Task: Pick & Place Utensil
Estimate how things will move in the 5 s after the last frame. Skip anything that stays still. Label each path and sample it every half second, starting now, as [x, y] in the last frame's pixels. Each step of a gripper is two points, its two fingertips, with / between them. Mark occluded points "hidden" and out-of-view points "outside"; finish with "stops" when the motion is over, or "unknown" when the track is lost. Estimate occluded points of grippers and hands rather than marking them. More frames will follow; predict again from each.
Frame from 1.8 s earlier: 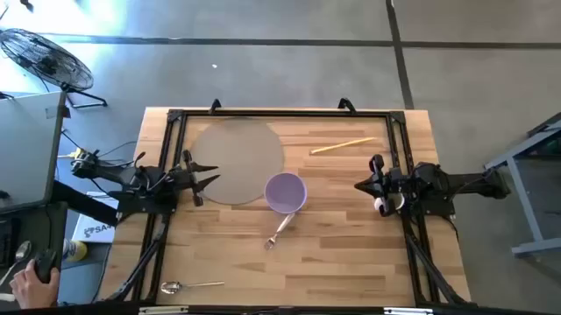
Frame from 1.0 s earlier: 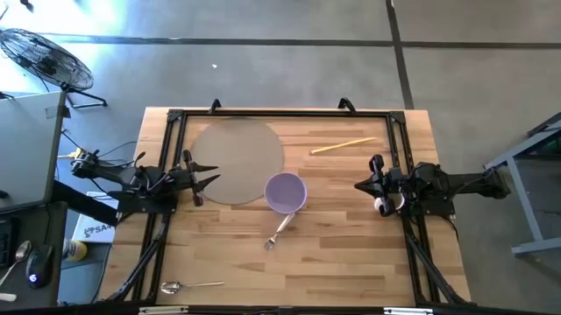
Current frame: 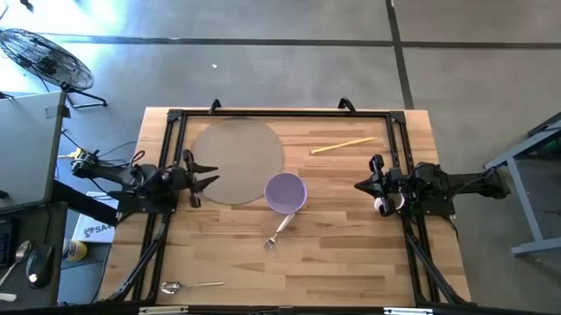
robot's left gripper: [218, 169]/[219, 176] [222, 191]/[220, 199] [230, 199]/[227, 207] [240, 202]/[239, 209] [261, 211]/[260, 218] [273, 215]/[271, 223] [291, 214]/[289, 226] [291, 209]/[290, 224] [289, 202]/[288, 216] [286, 204]/[284, 217] [283, 203]/[282, 216]

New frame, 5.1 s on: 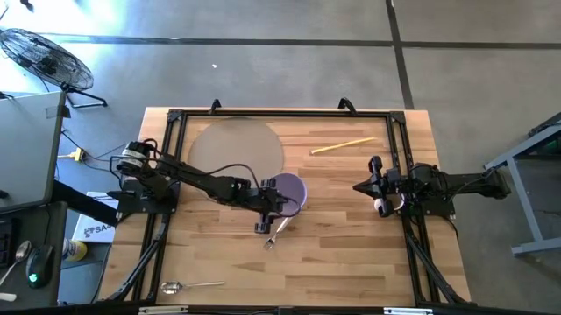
purple cup: [286, 192] [280, 190] [274, 183] [234, 155] [229, 149] [231, 151] stops
robot's left gripper: [282, 203]/[281, 216] [281, 210]/[280, 211] [275, 203]/[275, 203] [241, 172]/[241, 172] [244, 158]/[244, 159] [243, 164]/[243, 164] [242, 161]/[244, 164] [260, 167]/[263, 174] [271, 217]/[274, 226] [286, 225]/[291, 238] [280, 216]/[287, 227]

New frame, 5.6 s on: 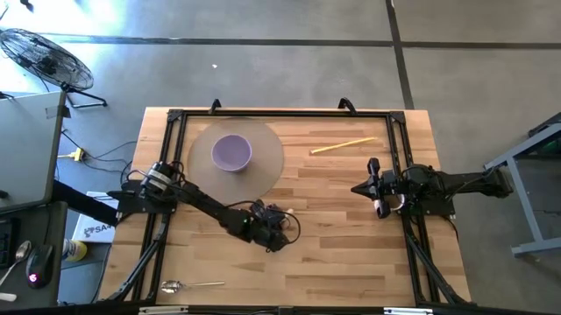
white-handled fork: [279, 228] [272, 234] [266, 240] [260, 236] [244, 191] [240, 145] stops
robot's left gripper: [278, 219]/[280, 223] [274, 223]/[275, 226] [271, 232]/[272, 236] [266, 230]/[267, 234] [248, 184]/[250, 188] [245, 139]/[248, 141] [239, 135]/[242, 137] [236, 131]/[240, 133] [239, 133]/[242, 135] [239, 136]/[242, 138] [240, 138]/[243, 140]

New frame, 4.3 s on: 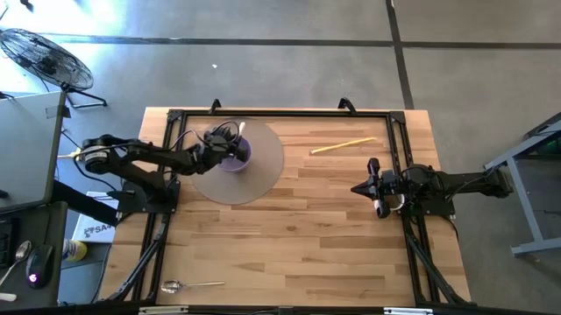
metal spoon: [190, 285] [190, 285] [190, 285] [190, 285] [190, 285] [190, 285] [190, 285] [191, 282] [194, 276] [213, 258] [234, 242]
robot's left gripper: [238, 135]/[241, 136] [240, 137]/[243, 139] [240, 140]/[245, 143] [235, 139]/[241, 144] [240, 191]/[241, 201] [226, 254]/[223, 266] [191, 283]/[189, 295] [196, 278]/[193, 289] [199, 269]/[199, 270] [220, 252]/[220, 253] [237, 240]/[237, 240]

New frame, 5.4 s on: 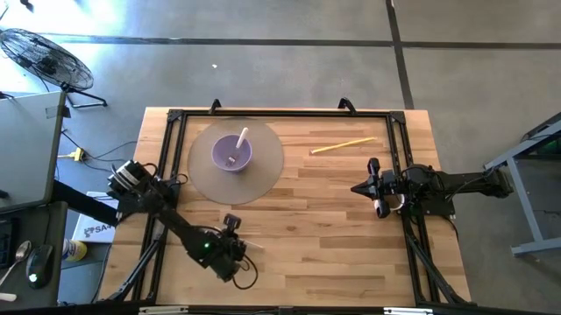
metal spoon: [238, 237] [234, 234] [232, 232] [233, 232] [231, 238] [231, 242] [231, 246] [234, 247] [243, 236] [241, 219] [238, 187]
robot's left gripper: [238, 237]/[238, 237] [236, 234]/[236, 234] [235, 230]/[235, 230] [238, 233]/[238, 233] [233, 238]/[233, 238] [229, 230]/[229, 230] [234, 250]/[234, 250] [236, 251]/[236, 251] [247, 240]/[247, 240] [245, 229]/[245, 229] [241, 185]/[241, 185]
robot's right gripper: [351, 190]/[351, 190] [351, 190]/[351, 190] [351, 190]/[351, 190] [351, 190]/[351, 190] [351, 190]/[351, 190] [351, 190]/[351, 190] [351, 190]/[351, 190] [356, 182]/[356, 181] [360, 182]/[360, 181] [314, 210]/[314, 209] [292, 210]/[292, 210]

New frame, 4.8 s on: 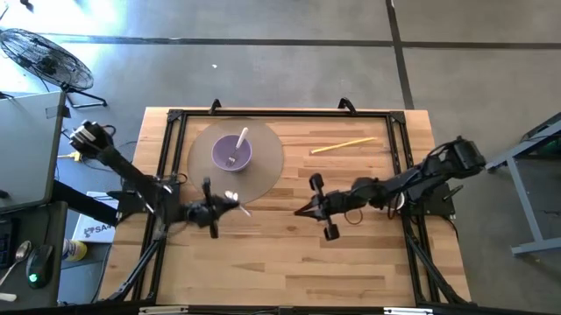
metal spoon: [237, 202] [239, 164] [238, 145] [233, 145] [232, 147] [231, 150] [232, 151] [232, 151] [235, 150] [238, 151] [242, 152]
robot's left gripper: [240, 205]/[240, 205] [246, 165]/[246, 165] [244, 146]/[244, 146] [235, 144]/[235, 144] [234, 146]/[234, 146] [236, 152]/[236, 152] [238, 152]/[238, 152] [238, 152]/[238, 152] [240, 150]/[240, 150] [245, 151]/[245, 151] [244, 149]/[246, 154]

